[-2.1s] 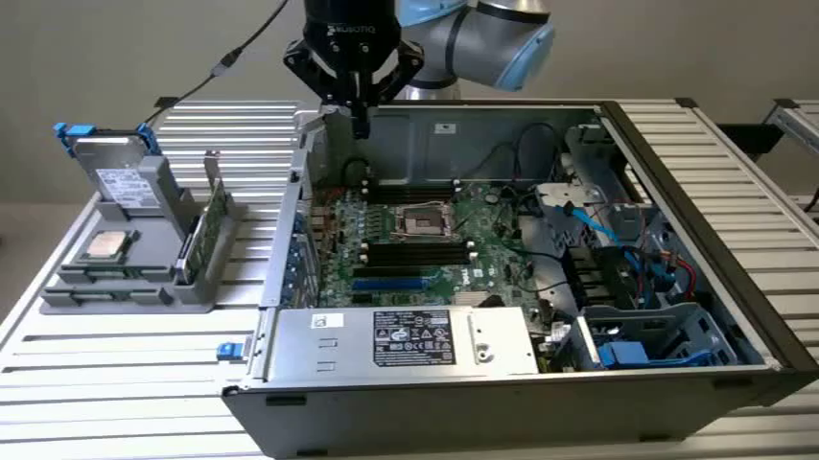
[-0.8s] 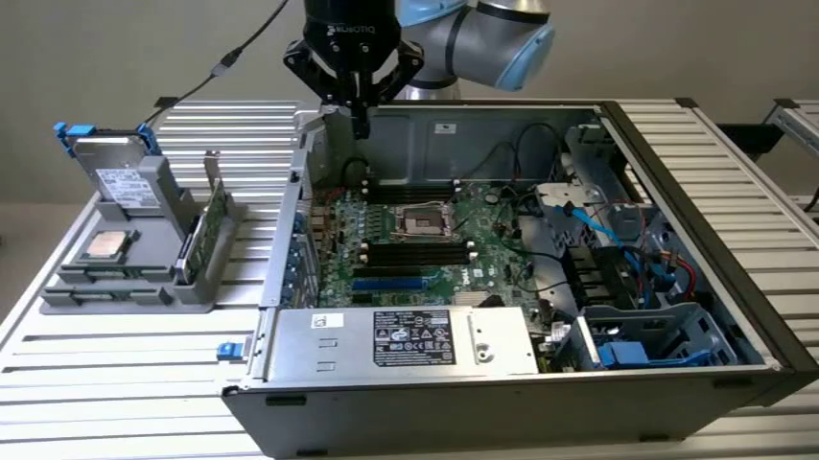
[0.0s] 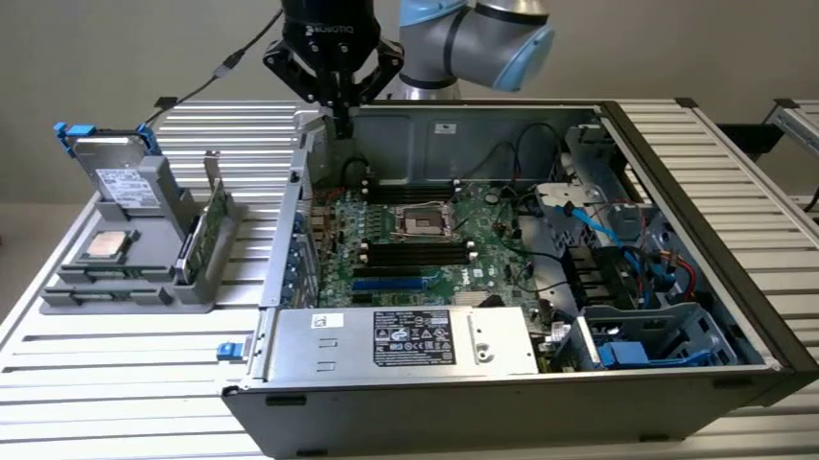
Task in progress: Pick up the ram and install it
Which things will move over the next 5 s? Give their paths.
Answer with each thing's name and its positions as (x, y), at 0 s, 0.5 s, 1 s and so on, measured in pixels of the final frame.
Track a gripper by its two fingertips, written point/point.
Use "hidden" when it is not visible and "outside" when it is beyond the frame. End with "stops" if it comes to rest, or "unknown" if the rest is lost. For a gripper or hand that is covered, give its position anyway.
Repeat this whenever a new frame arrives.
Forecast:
gripper: (346, 132)/(346, 132) (325, 132)/(325, 132) (303, 133)/(303, 133) (282, 132)/(282, 132) (260, 132)/(260, 132) (239, 132)/(238, 132) (216, 132)/(216, 132) (194, 132)/(194, 132) (172, 132)/(172, 132) (150, 133)/(150, 133) (129, 133)/(129, 133)

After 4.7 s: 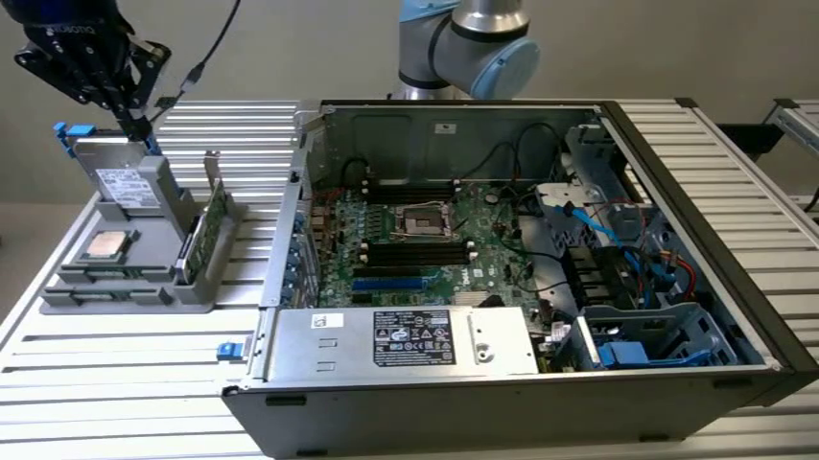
gripper: (142, 133)/(142, 133) (120, 133)/(120, 133) (97, 134)/(97, 134) (81, 135)/(80, 135) (68, 136)/(68, 136) (58, 137)/(58, 137) stops

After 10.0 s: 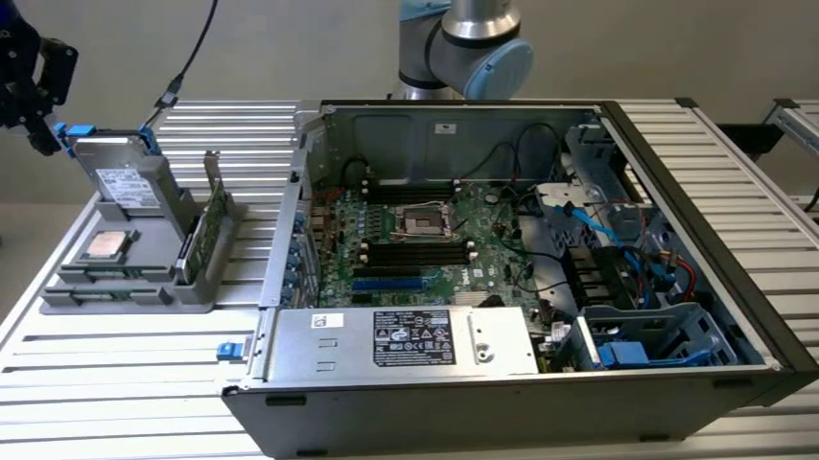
gripper: (47, 147)/(47, 147) (47, 148)/(46, 148) (46, 149)/(46, 149) (47, 150)/(46, 151) (47, 152)/(47, 152) (49, 155)/(49, 155) (53, 158)/(52, 158) (59, 161)/(58, 161) stops

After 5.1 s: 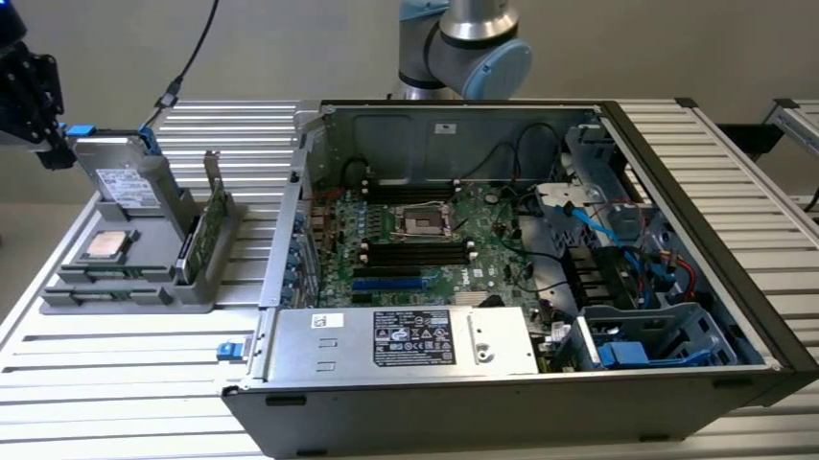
gripper: (60, 163)/(60, 163) (60, 163)/(60, 163) (60, 163)/(60, 163) (60, 162)/(59, 164) (64, 157)/(55, 170) (66, 156)/(53, 174) (67, 164)/(54, 183) (68, 173)/(55, 192) (67, 183)/(55, 203) (67, 194)/(55, 214) (67, 205)/(55, 226)

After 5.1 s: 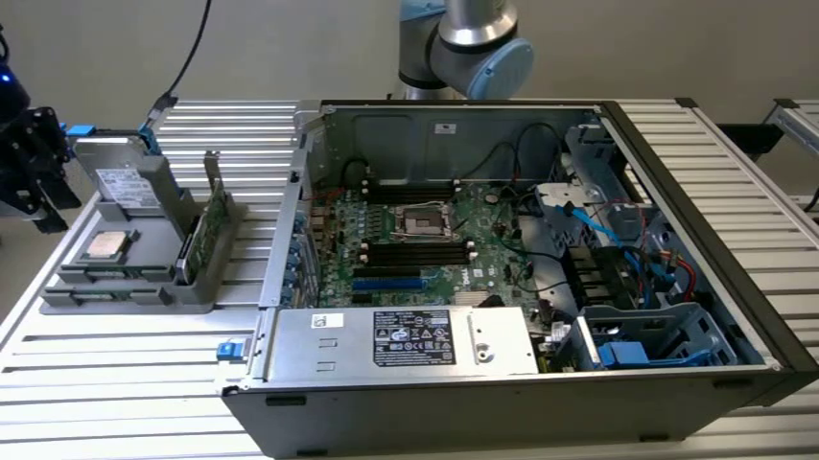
gripper: (67, 207)/(55, 228) (68, 218)/(56, 239) (69, 229)/(57, 251) (72, 236)/(60, 258) (75, 243)/(64, 265) (79, 249)/(68, 271) (83, 254)/(73, 276) (88, 259)/(78, 281) (93, 263)/(84, 285) (99, 268)/(90, 290) (104, 273)/(96, 294)

